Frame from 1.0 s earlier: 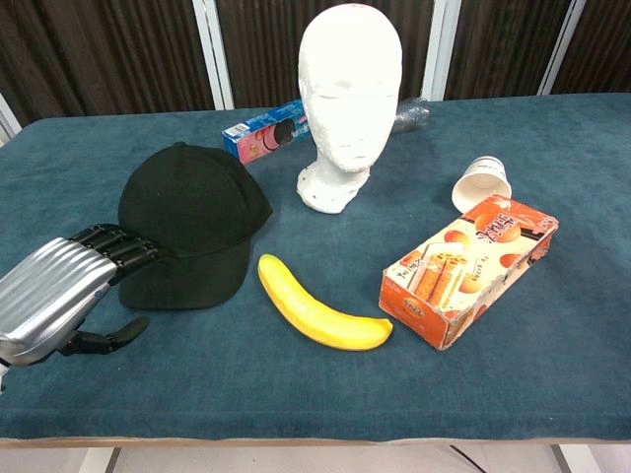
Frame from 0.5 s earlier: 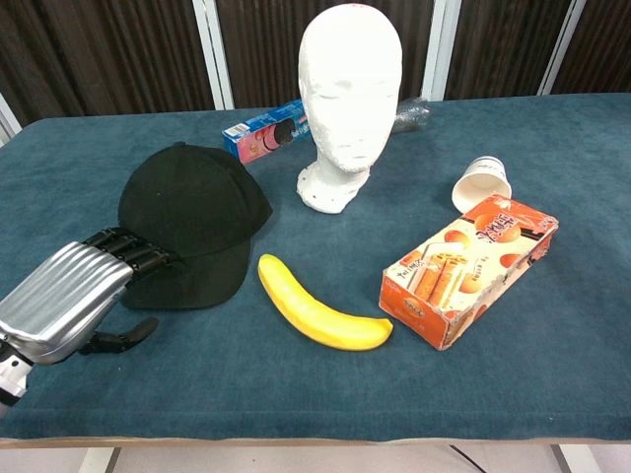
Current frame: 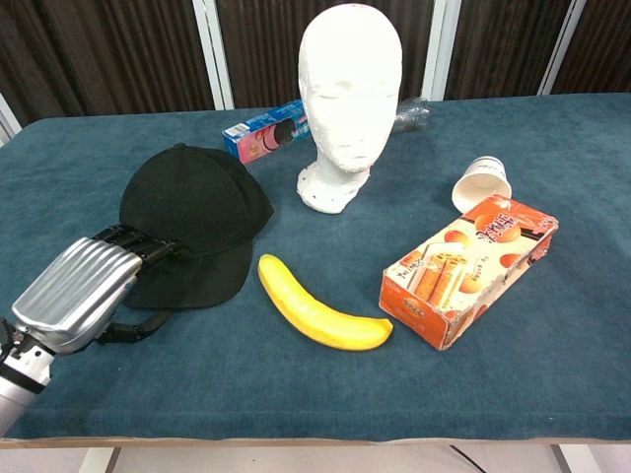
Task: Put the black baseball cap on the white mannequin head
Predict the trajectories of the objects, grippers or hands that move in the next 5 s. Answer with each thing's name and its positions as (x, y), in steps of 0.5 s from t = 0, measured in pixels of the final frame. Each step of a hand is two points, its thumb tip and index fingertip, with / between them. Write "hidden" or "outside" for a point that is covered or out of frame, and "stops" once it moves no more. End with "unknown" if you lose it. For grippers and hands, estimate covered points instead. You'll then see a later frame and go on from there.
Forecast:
black baseball cap: (191, 226) (192, 212) (188, 195) (175, 172) (159, 112) (163, 20) (224, 5) hidden (347, 2) (358, 2) (361, 3)
five-fingered robot hand: (170, 309)/(189, 251) (173, 284)/(182, 241) (165, 252)/(170, 225) (126, 209)/(127, 187) (83, 138)/(79, 115) outside outside outside outside outside outside

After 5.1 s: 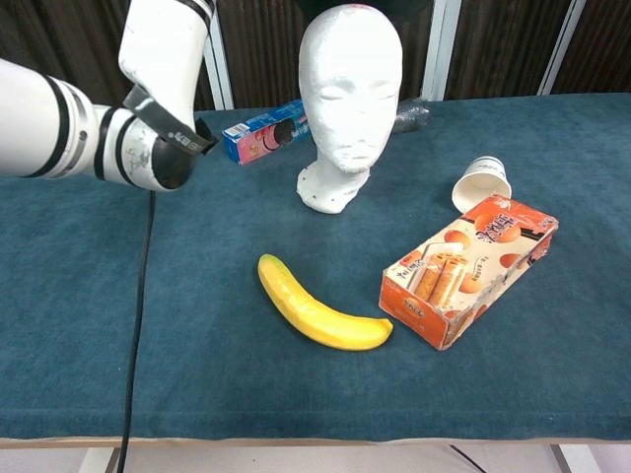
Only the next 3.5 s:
black baseball cap: (361, 3) (354, 4) (350, 4) (345, 7) (348, 15) (351, 22) (352, 34) (353, 39)
five-fingered robot hand: outside outside (266, 0)/(273, 0) (272, 24)/(279, 6) (278, 58)/(284, 33) (284, 75)/(296, 31) (285, 96)/(297, 0) (274, 111)/(289, 0)

